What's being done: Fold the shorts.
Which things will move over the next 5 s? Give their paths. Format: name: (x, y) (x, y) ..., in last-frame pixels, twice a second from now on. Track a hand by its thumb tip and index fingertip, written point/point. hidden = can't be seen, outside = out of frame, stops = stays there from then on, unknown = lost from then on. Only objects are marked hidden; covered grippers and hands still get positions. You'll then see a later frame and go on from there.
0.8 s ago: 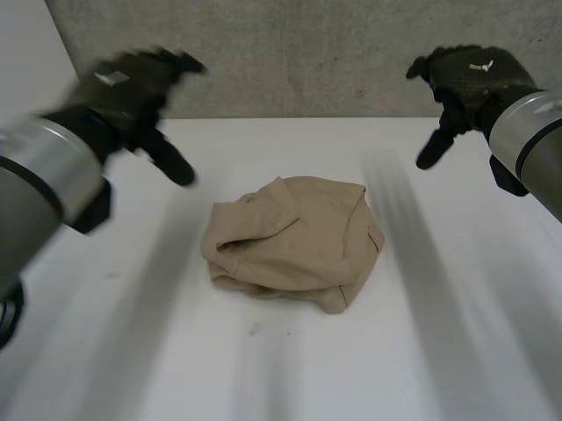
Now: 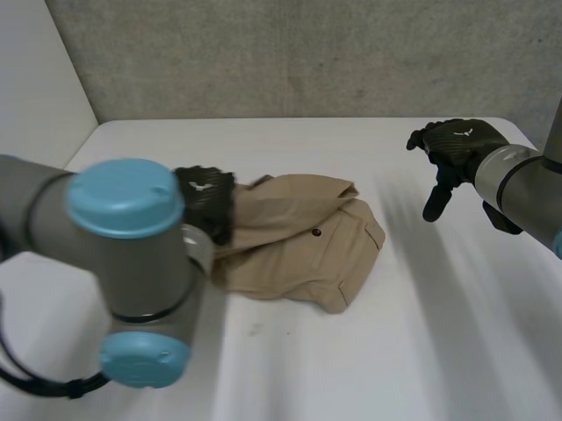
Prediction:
tan shorts: (281, 239) (261, 241) (241, 243) (247, 245) (245, 232) (231, 196) (236, 126) (246, 48) (263, 138) (279, 228) (280, 225)
left robot hand: (218, 243)/(228, 226) (159, 237)/(157, 185) (99, 231)/(86, 143) (189, 241)/(177, 165) (216, 222)/(211, 164) (148, 161)/(163, 126) (150, 100)/(163, 70) (169, 39)/(176, 9) (172, 179)/(179, 140) (176, 319)/(182, 272) (176, 304)/(183, 265)
right robot hand: (429, 218)/(409, 147) (375, 205)/(360, 155) (322, 193)/(312, 163) (336, 219)/(314, 187) (353, 209)/(328, 177) (376, 143)/(358, 116) (378, 91)/(363, 61) (375, 42)/(362, 9) (396, 159)/(386, 134) (416, 275)/(409, 260) (419, 274)/(411, 258)

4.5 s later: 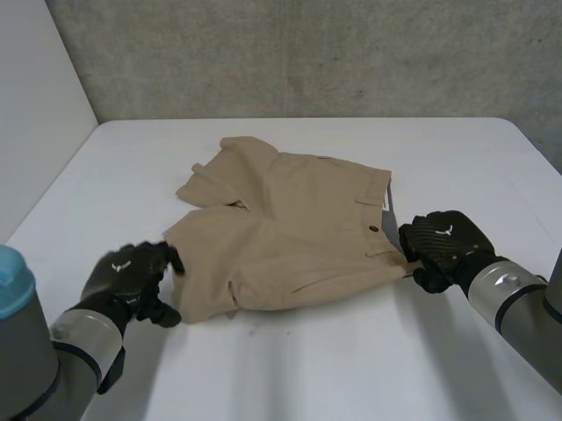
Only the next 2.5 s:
tan shorts: (279, 228) (280, 225) (280, 222) (282, 225) (290, 251) (294, 268)
left robot hand: (176, 319)/(182, 272) (176, 304)/(183, 265) (176, 289)/(185, 257) (178, 274)/(189, 249) (189, 258)/(203, 238) (196, 248)/(212, 231)
right robot hand: (416, 275)/(409, 260) (419, 274)/(411, 258) (422, 273)/(412, 257) (422, 280)/(408, 258) (406, 320)/(382, 268) (396, 344)/(366, 275)

